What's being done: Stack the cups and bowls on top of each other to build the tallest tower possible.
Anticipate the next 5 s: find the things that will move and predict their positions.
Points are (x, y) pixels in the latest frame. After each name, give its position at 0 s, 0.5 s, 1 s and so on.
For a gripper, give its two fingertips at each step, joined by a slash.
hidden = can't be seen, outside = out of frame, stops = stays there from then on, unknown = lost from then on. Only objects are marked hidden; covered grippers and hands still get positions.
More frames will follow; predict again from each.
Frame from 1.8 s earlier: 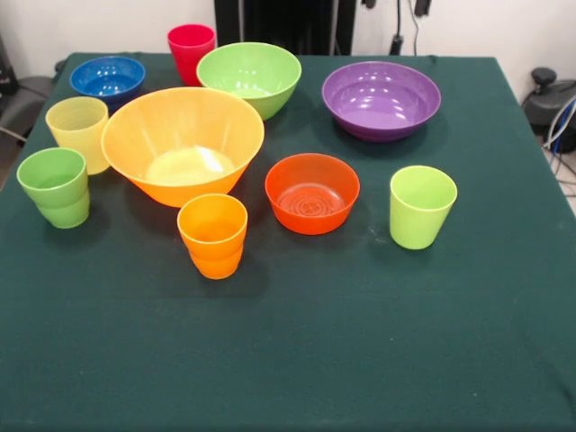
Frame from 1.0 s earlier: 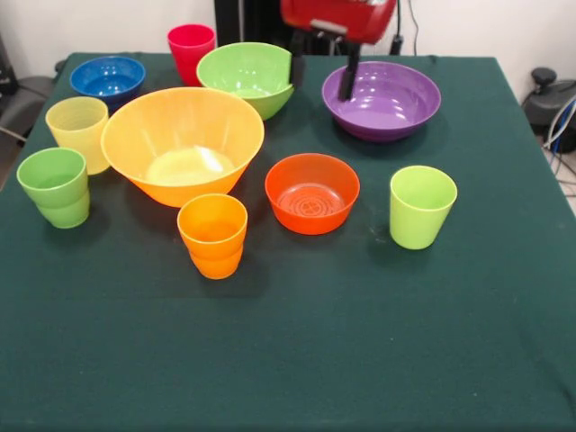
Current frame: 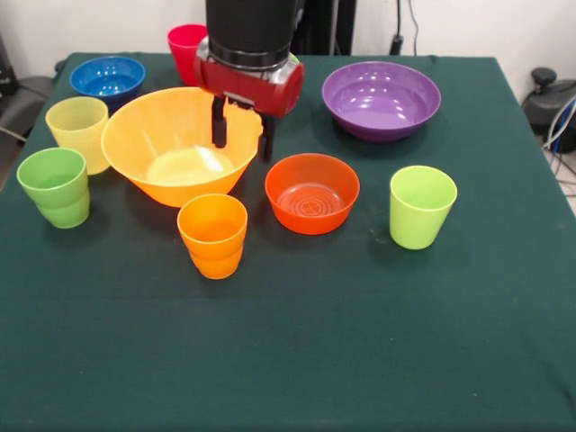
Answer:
gripper: (260, 160)/(228, 148) (267, 174)/(235, 164) (277, 183)/(246, 174) (280, 185)/(248, 177) (271, 184)/(239, 176) (271, 178)/(238, 169) (275, 172)/(243, 164) (264, 175)/(232, 167) (244, 179)/(214, 171) (248, 182)/(218, 174) (248, 181)/(218, 174)

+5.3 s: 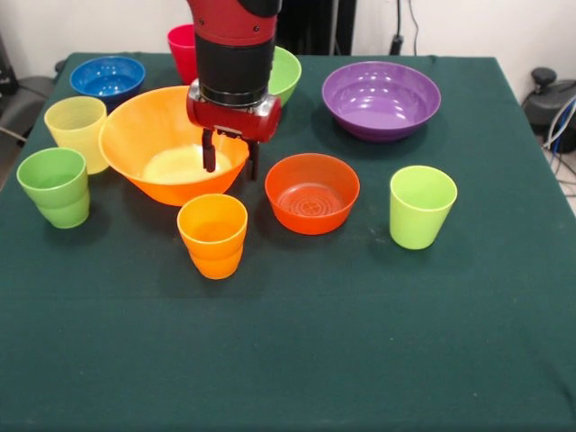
large orange bowl: (180, 146) (180, 146) (180, 146) (180, 146) (180, 146) (178, 146) (170, 147) (169, 147) (168, 146) (180, 142) (201, 137)
gripper: (248, 180)/(218, 173) (246, 173)/(215, 165) (244, 170)/(213, 162) (248, 171)/(217, 164) (249, 171)/(219, 164) (248, 171)/(224, 165) (236, 168)/(236, 168) (236, 167)/(236, 167) (239, 155)/(239, 155) (252, 131)/(252, 131) (254, 106)/(254, 106)

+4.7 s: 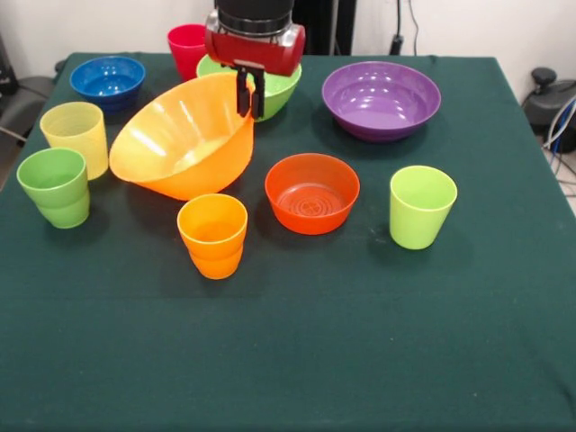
large orange bowl: (185, 138) (212, 136) (231, 115) (249, 106) (269, 133) (303, 179) (375, 227) (459, 281) (518, 318) (549, 341) (559, 345)
gripper: (254, 115)/(254, 115) (260, 89)/(260, 89) (280, 57)/(280, 57) (303, 37)/(303, 37) (332, 55)/(332, 55) (374, 110)/(374, 110) (468, 168)/(468, 168) (555, 216)/(555, 216) outside outside outside

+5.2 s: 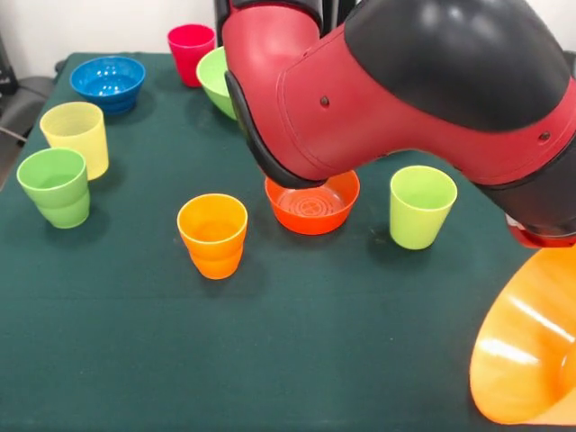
large orange bowl: (560, 342) (559, 330) (547, 317) (535, 289) (556, 246) (572, 201) (560, 163) (554, 140) (568, 127) hidden hidden

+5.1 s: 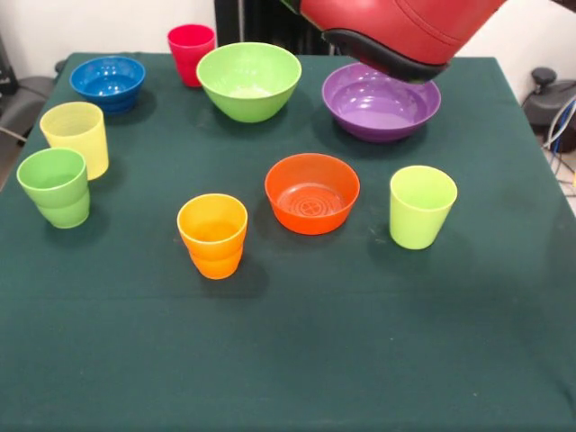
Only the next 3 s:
large orange bowl: hidden (574, 189) (574, 203) (574, 199) (570, 193) (567, 199) (569, 215)

